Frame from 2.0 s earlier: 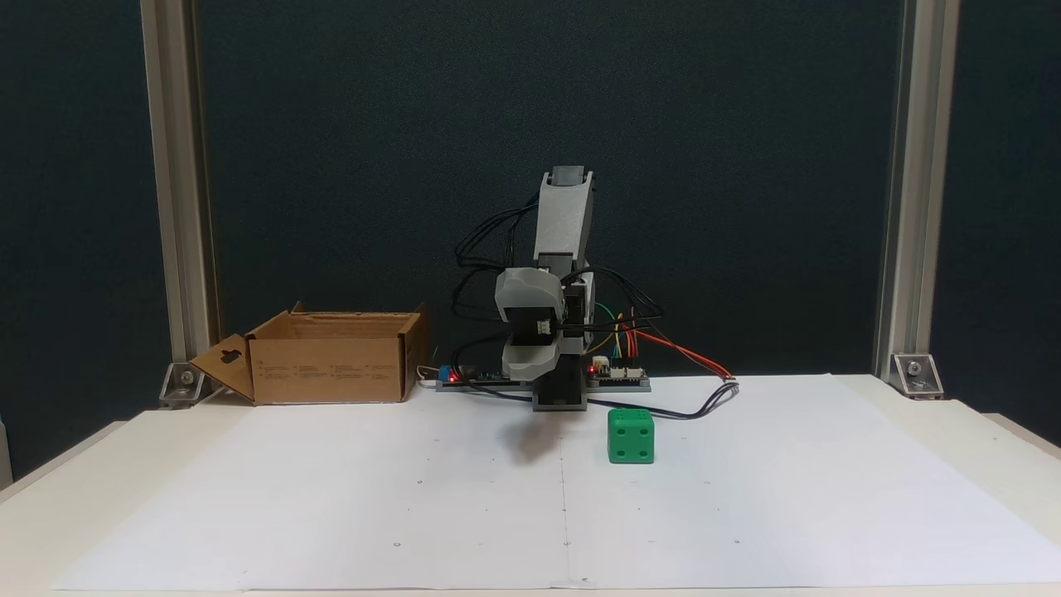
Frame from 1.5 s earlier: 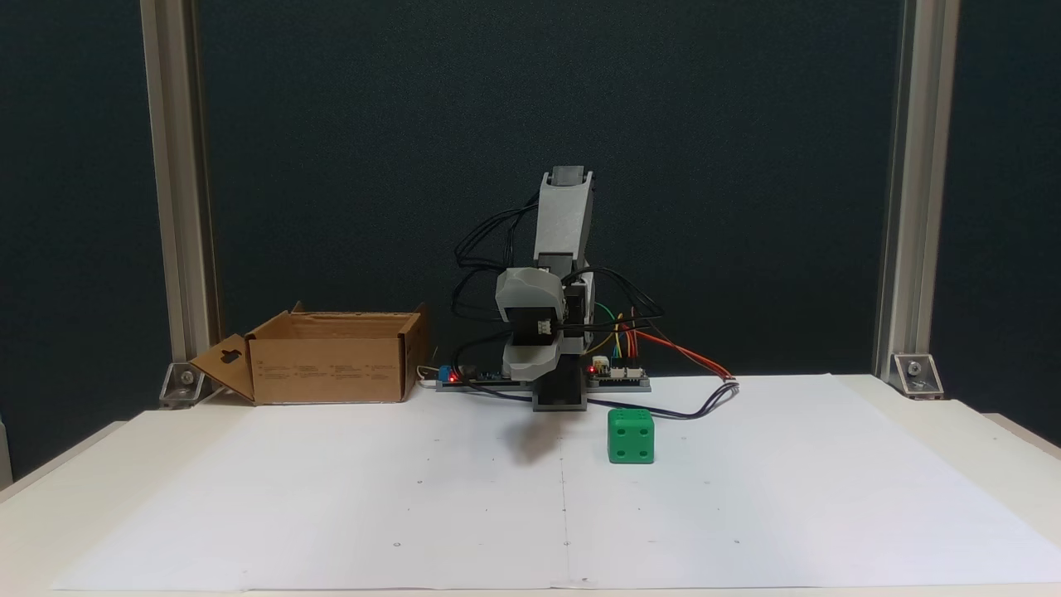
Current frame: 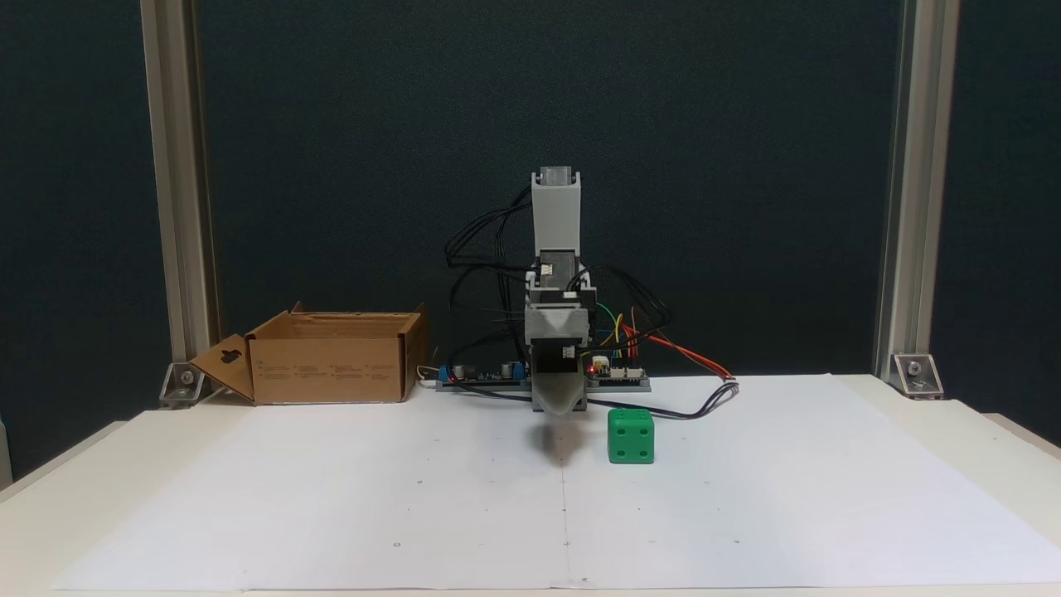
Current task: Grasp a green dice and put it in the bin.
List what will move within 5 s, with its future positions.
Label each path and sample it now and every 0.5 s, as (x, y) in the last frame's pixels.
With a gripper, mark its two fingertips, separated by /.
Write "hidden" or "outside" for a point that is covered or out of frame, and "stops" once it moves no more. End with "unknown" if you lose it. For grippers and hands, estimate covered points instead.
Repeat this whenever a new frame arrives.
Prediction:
grey robot gripper: (555, 328)/(557, 415) (552, 327)/(555, 390) (582, 328)/(575, 343) (599, 341)/(590, 345) (616, 355)/(606, 347) (622, 375)/(612, 362) (621, 401)/(612, 384) (620, 417)/(612, 398) (619, 426)/(612, 407) (618, 436)/(612, 416) (622, 448)/(616, 427)

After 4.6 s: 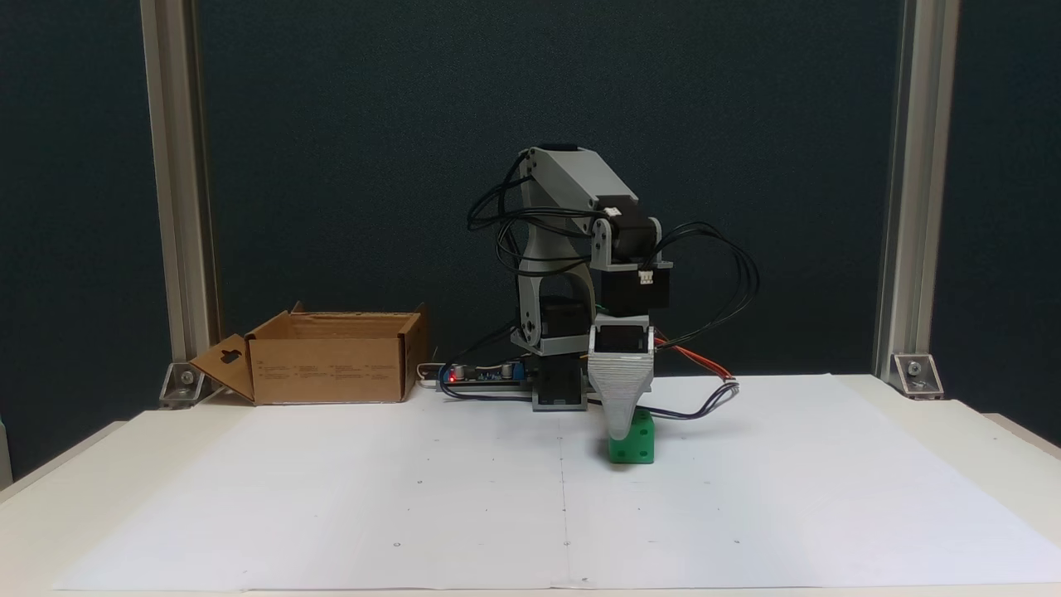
green dice: (632, 436) (632, 436) (632, 436) (632, 436) (628, 438) (597, 340) (481, 305) (363, 312) (363, 323) hidden hidden
grey robot gripper: (618, 438)/(612, 418) (623, 451)/(617, 429) (626, 462)/(619, 438) (624, 468)/(618, 442) (622, 466)/(617, 444) (579, 365)/(582, 352) (444, 323)/(481, 320) (333, 322)/(383, 327) (338, 333)/(388, 333) (292, 325)/(361, 337) (359, 297)/(410, 333)

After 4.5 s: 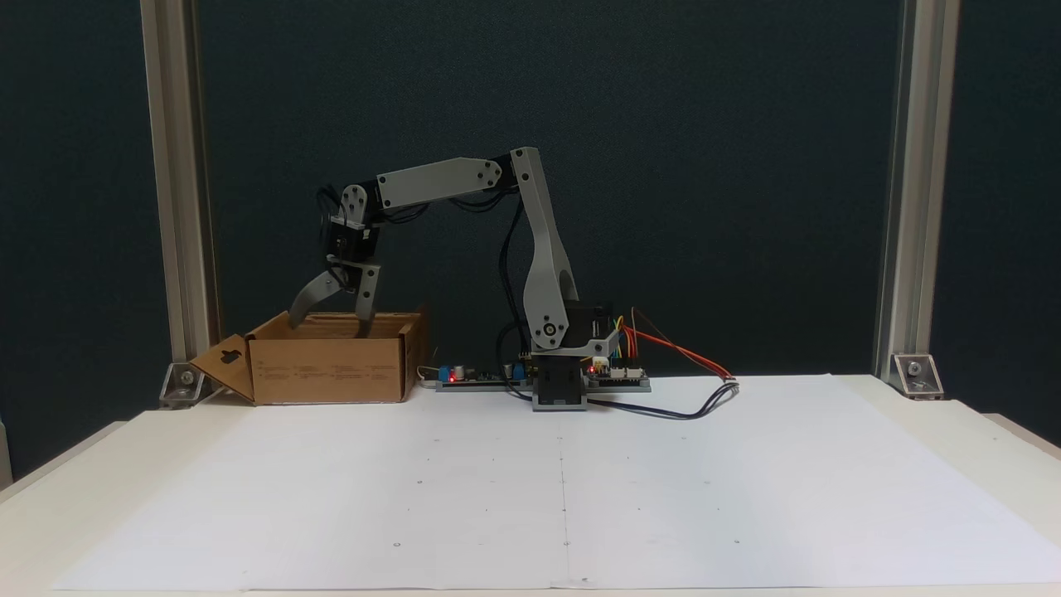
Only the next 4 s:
grey robot gripper: (292, 325)/(361, 337) (359, 297)/(410, 333) (427, 270)/(459, 330) (494, 242)/(507, 327) (526, 276)/(532, 367) (551, 301)/(551, 397) (548, 289)/(548, 384) (544, 278)/(544, 371) (545, 267)/(545, 364)

